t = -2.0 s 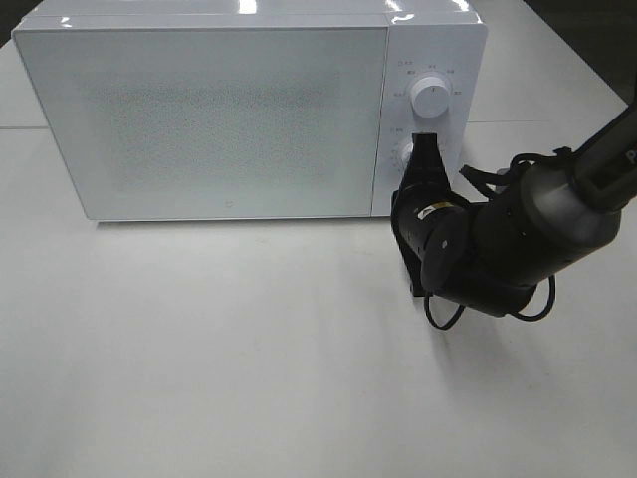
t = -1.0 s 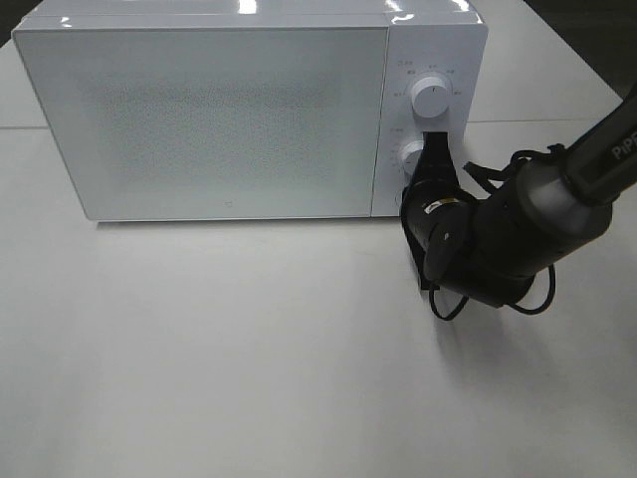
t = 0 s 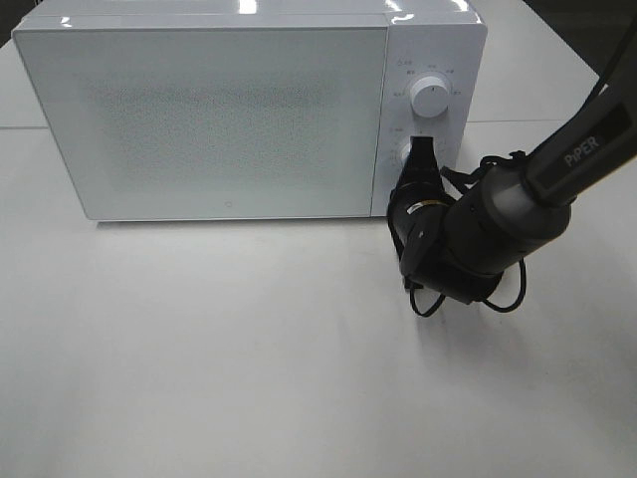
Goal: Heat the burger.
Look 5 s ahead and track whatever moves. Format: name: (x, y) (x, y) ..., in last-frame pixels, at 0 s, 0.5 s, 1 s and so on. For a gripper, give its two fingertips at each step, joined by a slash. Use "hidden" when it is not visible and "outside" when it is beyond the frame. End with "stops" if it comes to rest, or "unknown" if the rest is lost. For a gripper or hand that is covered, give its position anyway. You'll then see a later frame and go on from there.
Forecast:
white microwave door: (213, 122) (204, 159) (168, 190) (139, 214) stops
right gripper: (407, 198)/(411, 198) (405, 195)/(409, 195) (406, 188)/(410, 188) (403, 183)/(407, 184) (384, 186)/(386, 197) (360, 189)/(360, 226) (408, 186)/(411, 223) (453, 184)/(458, 221) (449, 189)/(456, 227) (446, 194)/(455, 232) (392, 186)/(400, 223)

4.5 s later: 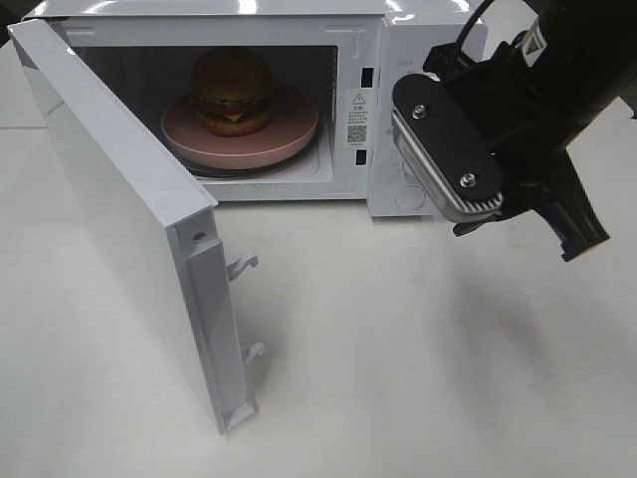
pink plate: (240, 127) (240, 127) (240, 127) (240, 127) (240, 127) (240, 127) (238, 130) (235, 135) (234, 141) (235, 154) (228, 158)
burger: (233, 92) (233, 92) (233, 92) (233, 92) (233, 92) (233, 92) (231, 93) (228, 96) (226, 101) (226, 115) (220, 122)
right gripper: (446, 194)/(455, 232) (392, 186)/(400, 223) (338, 178)/(345, 214) (295, 171)/(300, 209) (275, 161)/(278, 198) (263, 151)/(267, 187) (259, 152)/(263, 181) (257, 161)/(259, 179) (256, 170)/(257, 180) (262, 182)/(265, 193) (270, 184)/(273, 193)

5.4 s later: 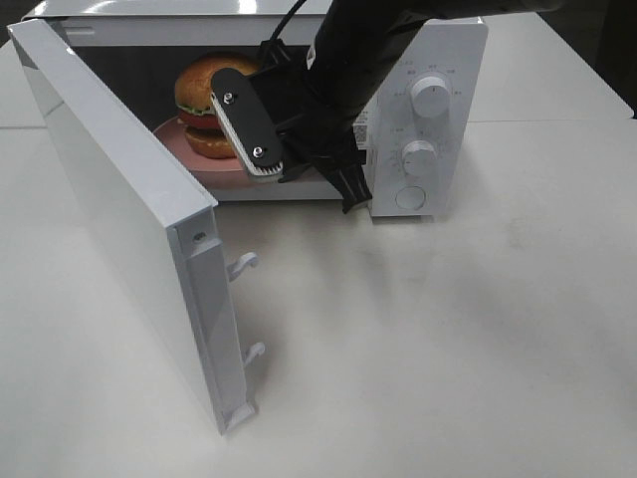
pink plate: (233, 145) (259, 174) (286, 198) (314, 210) (346, 225) (399, 245) (472, 260) (574, 261) (629, 231) (635, 219) hidden
burger: (222, 107) (243, 134) (267, 150) (295, 157) (324, 165) (366, 179) (435, 187) (537, 192) (621, 162) hidden hidden
right gripper: (276, 171)/(279, 181) (311, 195)/(315, 204) (344, 221)/(348, 232) (378, 244)/(388, 262) (416, 268)/(429, 290) (475, 298)/(490, 321) (557, 324)/(573, 350) outside outside outside outside

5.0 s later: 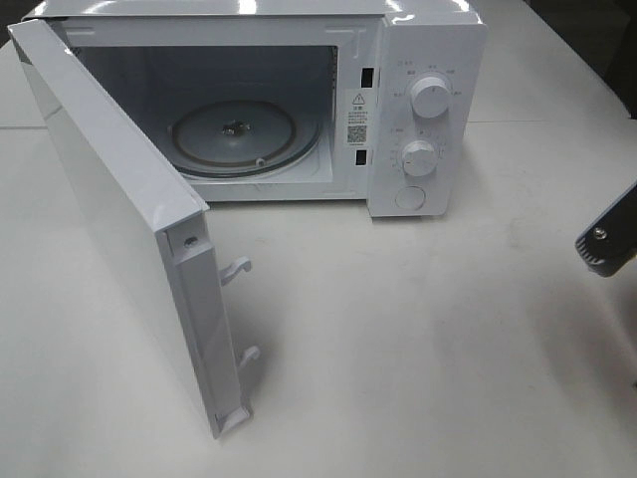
right gripper: outside (635, 324)/(631, 341) (614, 345)/(606, 361) (603, 349)/(590, 368) (606, 344)/(563, 359) (603, 325)/(565, 339) outside outside outside outside outside

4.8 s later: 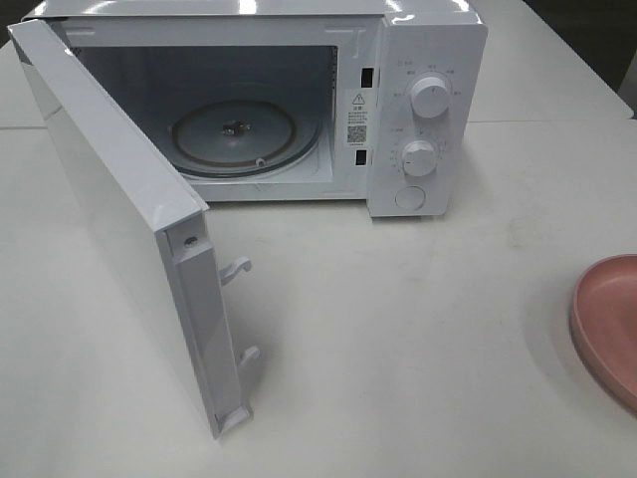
white microwave door: (134, 217) (134, 217) (134, 217) (134, 217) (134, 217) (134, 217) (134, 217) (135, 217) (135, 216) (145, 208) (191, 166)
left gripper: outside outside outside outside outside outside outside outside outside (107, 193)/(110, 202) (186, 164)/(190, 172)

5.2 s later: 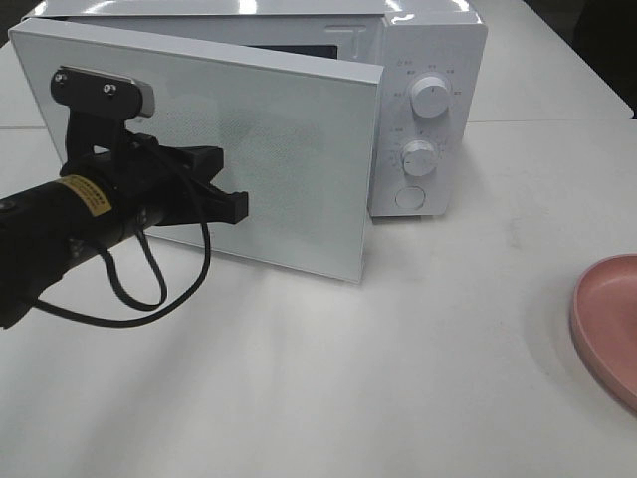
white microwave door: (209, 149) (213, 131) (213, 124) stops
left gripper: (218, 152)/(222, 160) (276, 124)/(280, 131) (320, 122)/(325, 127) (309, 113)/(314, 119) (295, 134)/(300, 139) (267, 246)/(274, 248) (251, 314)/(259, 314) outside outside outside outside

